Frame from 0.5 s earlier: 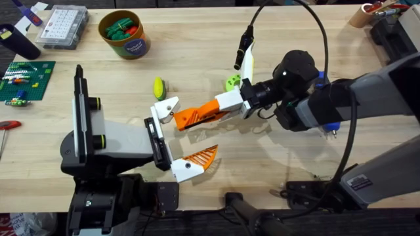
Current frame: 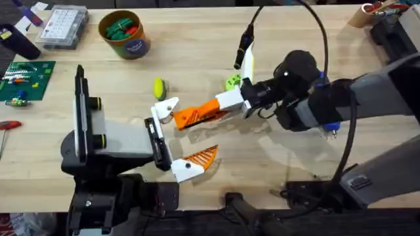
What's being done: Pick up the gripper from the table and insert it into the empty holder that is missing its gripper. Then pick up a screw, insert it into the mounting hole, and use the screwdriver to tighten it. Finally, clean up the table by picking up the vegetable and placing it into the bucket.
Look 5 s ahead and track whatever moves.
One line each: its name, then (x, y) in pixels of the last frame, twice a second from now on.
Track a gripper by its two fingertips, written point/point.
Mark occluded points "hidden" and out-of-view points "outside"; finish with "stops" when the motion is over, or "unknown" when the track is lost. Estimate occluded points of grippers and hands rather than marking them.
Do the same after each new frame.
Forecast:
orange gripper finger: (194, 117) (193, 117) (192, 117) (193, 117) (192, 117) (191, 116) (191, 115) (190, 114) (188, 112) (185, 110) (181, 107)
right gripper: (196, 113)/(201, 120) (196, 113)/(201, 120) (196, 112)/(201, 119) (196, 112)/(201, 120) (196, 111)/(201, 119) (196, 110)/(201, 119) (195, 109)/(200, 118) (194, 108)/(199, 117) (191, 106)/(197, 115) (186, 104)/(192, 112) (181, 101)/(188, 110)

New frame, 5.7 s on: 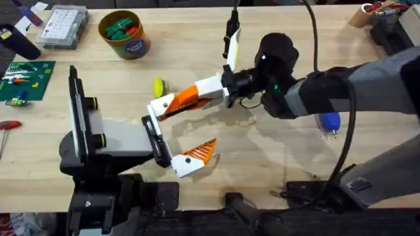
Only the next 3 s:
right gripper: (177, 100)/(184, 108) (176, 100)/(183, 108) (175, 93)/(182, 104) (174, 86)/(182, 100) (177, 75)/(185, 93) (199, 53)/(206, 72) (221, 30)/(226, 52)

